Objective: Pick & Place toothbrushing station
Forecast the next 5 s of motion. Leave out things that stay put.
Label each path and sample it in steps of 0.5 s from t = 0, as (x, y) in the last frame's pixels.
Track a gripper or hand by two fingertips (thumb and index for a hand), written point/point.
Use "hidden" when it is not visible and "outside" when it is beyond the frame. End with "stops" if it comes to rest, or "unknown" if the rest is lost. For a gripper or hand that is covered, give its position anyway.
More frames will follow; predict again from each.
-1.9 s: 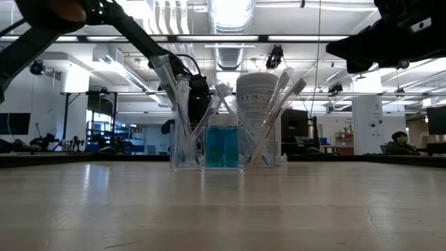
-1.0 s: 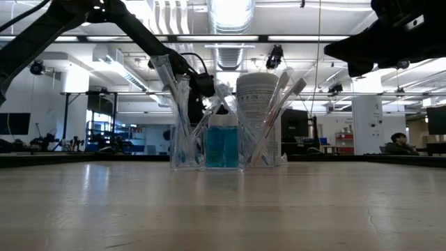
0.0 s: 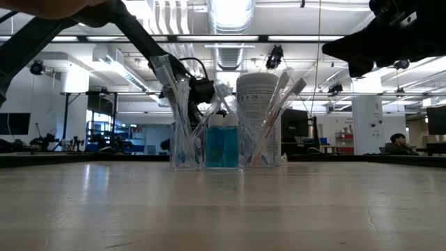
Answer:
human hand: (59, 15)/(94, 2) (14, 8)/(38, 3) outside outside outside outside outside outside outside outside outside
robot's left gripper: (208, 161)/(201, 165) (201, 164)/(200, 164) (194, 138)/(194, 138) (188, 75)/(188, 75) (195, 3)/(195, 3) outside outside outside outside outside outside
robot's right gripper: (323, 49)/(323, 49) (323, 49)/(323, 49) (323, 49)/(323, 49) (323, 42)/(323, 42) outside outside outside outside outside outside outside

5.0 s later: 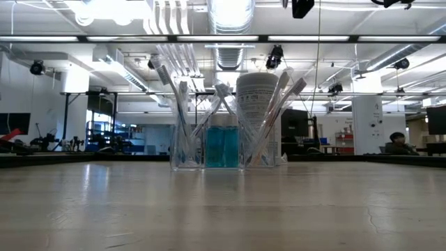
wrapped blue and white toothbrush: (285, 2) (288, 10) (289, 18) (289, 18) (287, 15) (283, 18) (281, 20) (279, 15) (260, 20) (253, 57) (259, 89)
robot's left gripper: outside (159, 36)/(157, 31) (151, 43)/(150, 42) (175, 34)/(173, 29) (219, 5)/outside outside (282, 4)/outside outside outside (258, 44)/(259, 43) (262, 79)/(263, 78)
robot's right gripper: outside (274, 5)/(273, 6) (278, 23)/(278, 23) (277, 23)/(277, 23) (274, 11)/(273, 12) (269, 24)/(268, 24) (267, 28)/(267, 28) (268, 27)/(267, 29) (290, 30)/(284, 38) (327, 25)/(326, 26) (328, 24)/(328, 24)

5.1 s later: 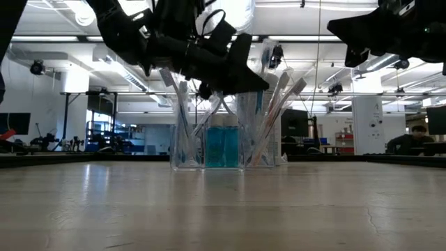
wrapped blue and white toothbrush: (261, 94) (259, 105) (272, 109) stops
robot's left gripper: (262, 85)/(263, 84) (261, 96)/(262, 96) (257, 71)/(267, 63) outside (141, 40)/(141, 39) (132, 38)/(132, 38) (122, 21)/(121, 21) (113, 5)/(113, 5) (113, 7)/(112, 7) (113, 9)/(112, 8) (125, 23)/(125, 23)
robot's right gripper: (328, 24)/(328, 25) (328, 25)/(328, 25) (328, 26)/(328, 26) (328, 29)/(327, 29) (321, 32)/(320, 32) outside outside outside outside outside outside

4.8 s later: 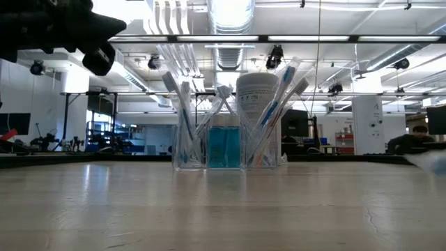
wrapped blue and white toothbrush: (436, 164) (365, 106) (295, 49) (238, 3) (234, 6) (231, 9) (231, 18) (218, 20) (164, 14) (125, 10) (148, 10)
robot's left gripper: (121, 24)/(121, 23) (142, 11)/(139, 6) outside (216, 13)/outside (244, 14)/outside (251, 21)/outside (248, 2)/outside (236, 7)/(236, 5) outside outside outside
robot's right gripper: outside (395, 27)/(395, 27) outside outside outside outside outside outside outside outside outside

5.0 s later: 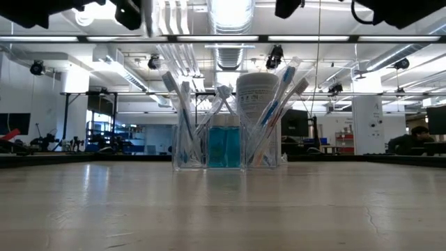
wrapped blue and white toothbrush: (148, 10) (185, 9) (199, 8) (201, 7) (201, 13) (226, 12) (235, 13) (240, 10) (230, 17) (209, 35) (199, 59)
robot's right gripper: outside outside outside outside outside outside outside outside outside (205, 6)/(205, 6) (189, 39)/(190, 40)

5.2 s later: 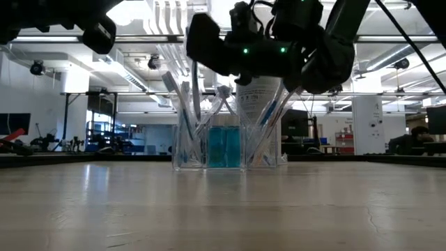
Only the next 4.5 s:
wrapped blue and white toothbrush: (195, 68) (194, 90) (192, 105) (187, 112) (187, 112) (188, 112) (189, 112) (183, 112) stops
robot's left gripper: outside outside outside outside (96, 36)/(96, 36) (164, 87)/(163, 87) (171, 67)/(170, 66) (165, 30)/(165, 30) (180, 96)/(180, 96) (203, 122)/(203, 122)
robot's right gripper: (190, 52)/(190, 52) (187, 70)/(188, 70) (184, 84)/(187, 85) (184, 44)/(194, 51) outside (289, 20)/(289, 20) (298, 31)/(298, 31) (314, 6)/(313, 7) (309, 20)/(309, 20) (313, 80)/(313, 80)

